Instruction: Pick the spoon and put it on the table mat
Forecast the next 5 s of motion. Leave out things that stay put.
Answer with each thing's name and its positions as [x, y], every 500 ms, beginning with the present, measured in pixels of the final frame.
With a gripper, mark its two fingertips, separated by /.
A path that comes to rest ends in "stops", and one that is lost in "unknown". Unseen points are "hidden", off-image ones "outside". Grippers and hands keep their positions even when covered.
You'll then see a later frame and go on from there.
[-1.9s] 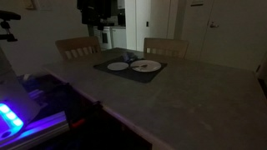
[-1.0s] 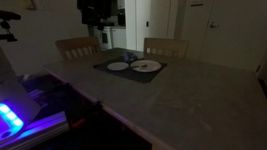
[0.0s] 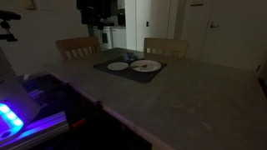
gripper: [102, 29]/[86, 24] [103, 31]/[87, 26] [104, 35]/[88, 31] [109, 41]/[94, 38] [119, 48]/[105, 45] [124, 55]/[113, 52] [125, 57]/[114, 54] [124, 59]/[114, 56] [123, 66]/[114, 61] [127, 70]/[118, 65] [131, 72]/[121, 66]

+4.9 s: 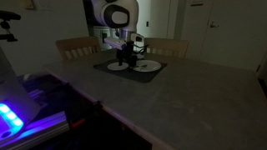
metal spoon: [138, 67] [138, 67] [138, 67] [138, 67] [137, 67] [133, 63] [128, 57] [123, 52] [116, 55] [109, 58] [107, 60]
gripper: [130, 71]/[121, 66] [133, 73]/[124, 67] [133, 73]/[124, 68] [132, 73]/[126, 69] [129, 72]/[127, 71] [128, 71]/[126, 70] [126, 61]/[124, 60] [117, 56]/[115, 55] [107, 55]/[106, 54] [102, 61]/[101, 61] [103, 62]/[102, 61]

